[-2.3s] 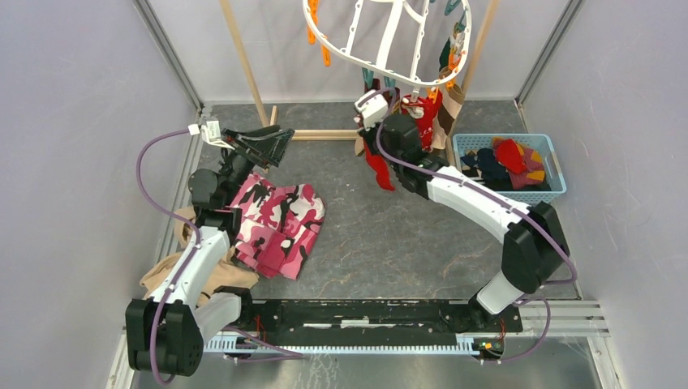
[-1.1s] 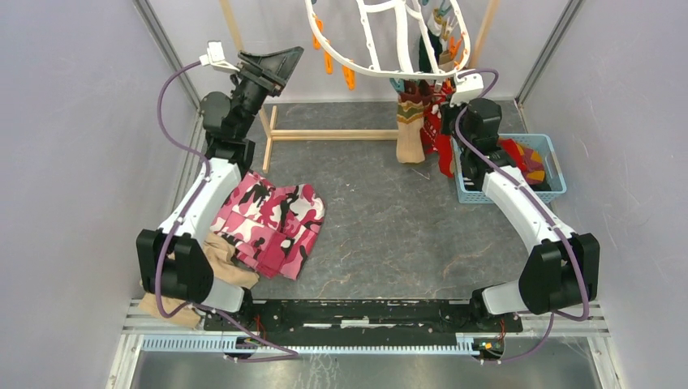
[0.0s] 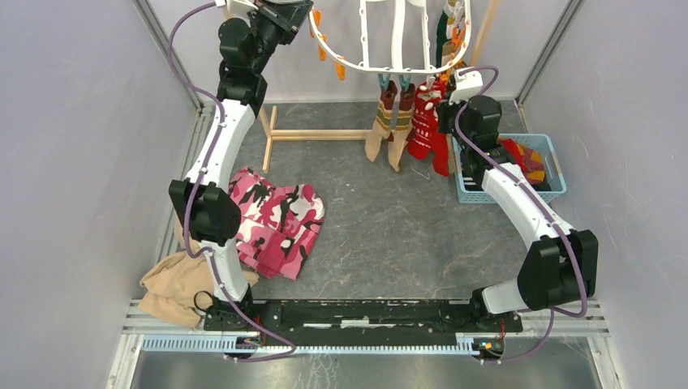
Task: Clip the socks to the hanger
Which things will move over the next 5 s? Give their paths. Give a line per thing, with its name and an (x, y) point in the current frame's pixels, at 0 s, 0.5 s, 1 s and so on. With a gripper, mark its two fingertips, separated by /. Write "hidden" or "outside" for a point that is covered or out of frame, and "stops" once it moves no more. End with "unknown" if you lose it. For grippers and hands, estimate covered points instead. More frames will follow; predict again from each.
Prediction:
red Santa sock: (440, 144) (438, 137) (456, 134) (453, 129) (457, 132) (468, 138) (480, 144) (475, 141) (472, 137) (472, 132) (474, 127)
white round clip hanger: (391, 5) (376, 9) (395, 12) (402, 13) (403, 14) (403, 14) (402, 12) (401, 7) (402, 5) (400, 13) (400, 18)
orange clip: (340, 71) (335, 81) (364, 84) (362, 77) (361, 77) (364, 79) (368, 81) (361, 75) (359, 73) (361, 82) (366, 87)
robot's left gripper: (311, 3)/(311, 3) (302, 12)/(302, 12) (333, 22)/(333, 22) (329, 23)/(329, 23) (306, 38)/(329, 45) (295, 41)/(311, 48) (307, 19)/(316, 18) (328, 9)/(331, 5) (332, 6)/(333, 4) (328, 14)/(328, 12) (333, 20)/(333, 18)
robot's right gripper: (440, 107)/(440, 107) (437, 100)/(437, 100) (452, 90)/(452, 90) (463, 94)/(463, 94) (465, 101)/(465, 101) (472, 107)/(472, 107) (477, 111)/(477, 111) (476, 110)/(476, 110) (477, 107)/(477, 107) (478, 102)/(478, 102) (482, 93)/(482, 93)

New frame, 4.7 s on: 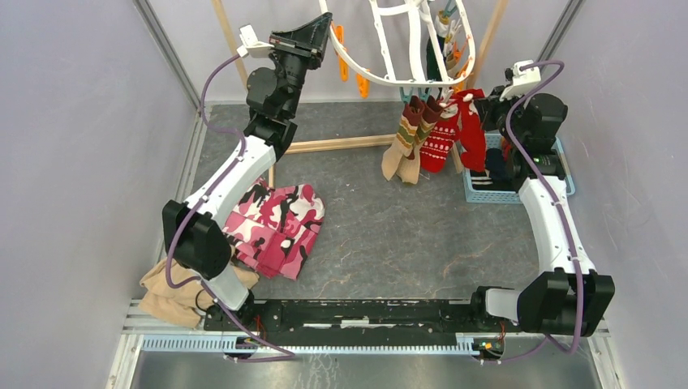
red Santa sock: (472, 130) (476, 125) (480, 121) (484, 122) (490, 124) (496, 126) (499, 133) (476, 152) (422, 156) (428, 139) (429, 138)
orange clip: (362, 85) (367, 89) (370, 96) (375, 96) (382, 93) (389, 89) (394, 92) (396, 97) (392, 97) (375, 91) (377, 92)
robot's left gripper: (329, 15)/(329, 13) (330, 22)/(330, 20) (333, 25)/(333, 23) (337, 25)/(337, 23) (338, 23)/(338, 21) (342, 26)/(341, 19) (349, 37)/(349, 34) (354, 46)/(354, 44) (347, 54)/(348, 49) (313, 92)/(328, 92) (349, 109)/(366, 119)
robot's right gripper: (478, 100)/(478, 100) (482, 91)/(482, 91) (484, 86)/(484, 86) (484, 87)/(484, 87) (493, 90)/(493, 90) (504, 91)/(504, 91) (513, 97)/(513, 97) (472, 126)/(472, 126) (419, 123)/(419, 123) (431, 110)/(431, 110) (431, 110)/(431, 110)

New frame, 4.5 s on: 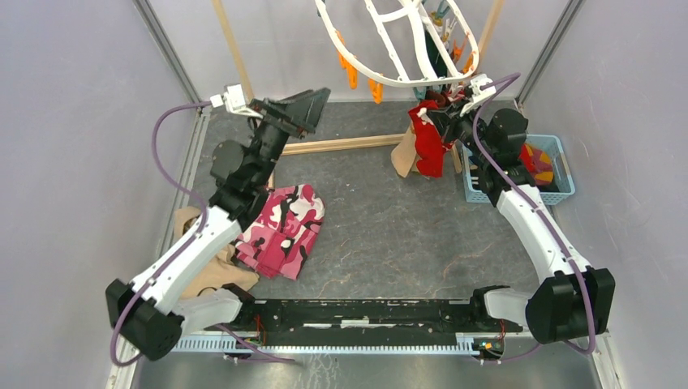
red Santa sock: (428, 139) (429, 138) (430, 138) (430, 138) (430, 138) (430, 138) (430, 138) (427, 140) (417, 139) (406, 139) (400, 137)
orange clip: (375, 91) (377, 92) (379, 92) (380, 91) (380, 91) (380, 91) (386, 92) (388, 93) stops
robot's left gripper: (314, 90)/(328, 88) (348, 109)/(364, 119) (366, 104)/(386, 113) (369, 93)/(390, 101) (373, 91)/(393, 97) (378, 87)/(390, 91) (384, 86)/(385, 86) (386, 85)/(388, 86) stops
robot's right gripper: (431, 110)/(431, 110) (432, 110)/(432, 110) (431, 111)/(431, 111) (431, 111)/(431, 111) (431, 111)/(431, 111) (431, 111)/(431, 111) (431, 111)/(431, 111) (423, 116)/(423, 116) (408, 121)/(408, 121) (400, 114)/(400, 114) (398, 109)/(398, 109)

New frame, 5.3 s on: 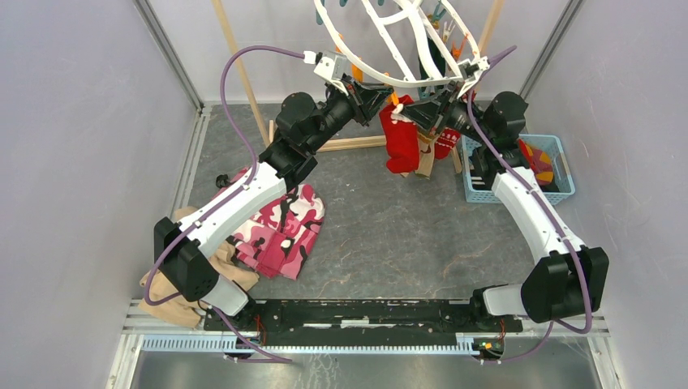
red Santa sock: (400, 135) (403, 133) (405, 131) (405, 133) (393, 130) (378, 126) stops
red Santa sock: (519, 157) (519, 157) (519, 157) (519, 157) (519, 157) hidden hidden hidden hidden (519, 157) (529, 129)
orange clip: (392, 96) (393, 96) (391, 94) (390, 94) (384, 94) (374, 91) stops
robot's left gripper: (391, 88)/(392, 88) (391, 87)/(393, 88) (389, 85)/(397, 90) (378, 88)/(399, 100) (345, 141)/(367, 159) (331, 160)/(355, 179) (312, 173)/(337, 195) (307, 179)/(332, 200) (300, 175)/(324, 195) stops
robot's right gripper: (401, 106)/(401, 106) (404, 103)/(404, 103) (404, 104)/(404, 104) (404, 104)/(404, 104) (406, 109)/(408, 107) (411, 129)/(418, 119) (466, 157)/(484, 138) (502, 153)/(527, 146) (507, 153)/(525, 148) (512, 156)/(520, 154) (543, 129)/(543, 129)

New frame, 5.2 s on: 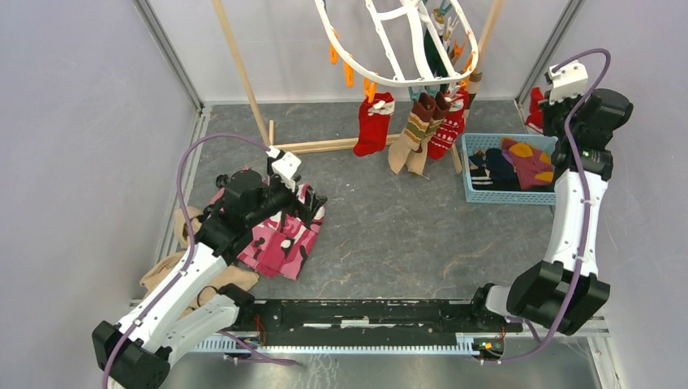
red Santa sock: (536, 111) (460, 164) (410, 211) (397, 225) (391, 223) (382, 220) (374, 224) (373, 221) (377, 218) (380, 217) (384, 213)
robot's left gripper: (302, 178)/(326, 197) (326, 187)/(341, 206) (354, 222)/(364, 238) (376, 220)/(383, 232) (382, 214)/(382, 214) (381, 202)/(381, 202) (375, 200)/(375, 200) (383, 190)/(383, 190) (357, 186)/(363, 189) (336, 210)/(348, 222) (364, 244)/(370, 261)
robot's right gripper: (549, 107)/(549, 107) (472, 153)/(472, 153) (413, 208)/(413, 208) (405, 217)/(405, 217) (405, 218)/(404, 214) (405, 225)/(402, 200) (383, 240)/(382, 214) (370, 238)/(369, 225) (371, 237)/(371, 237) (377, 236)/(377, 236) (380, 233)/(380, 233)

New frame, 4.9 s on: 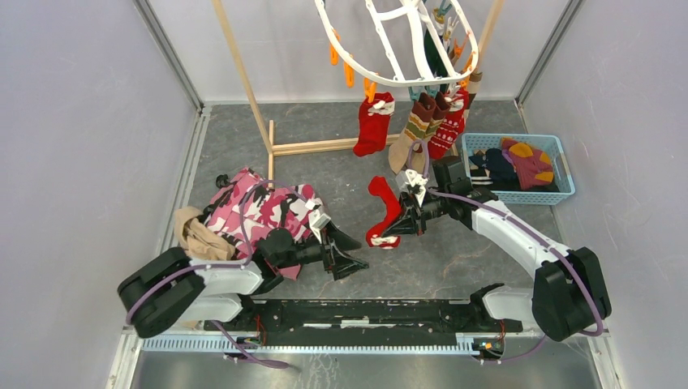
red Santa sock: (384, 213) (384, 213) (368, 238) (361, 250) (367, 242) (373, 234) (375, 230) (374, 233) (376, 234) (382, 238) (378, 240)
robot's left gripper: (362, 244)/(368, 262) (380, 237)/(383, 244) (373, 251)/(373, 251) (364, 236)/(364, 236) (374, 228)/(374, 228) (376, 229)/(375, 228) (373, 227)/(373, 227) (375, 227)/(375, 227) (372, 226)/(370, 222) (334, 215)/(340, 241) (347, 218)/(356, 252)
robot's right gripper: (380, 233)/(380, 233) (381, 233)/(381, 233) (387, 231)/(384, 218) (392, 238)/(381, 208) (381, 236)/(373, 214) (379, 225)/(378, 223) (387, 241)/(376, 207) (385, 236)/(380, 221) (385, 232)/(385, 232) stops

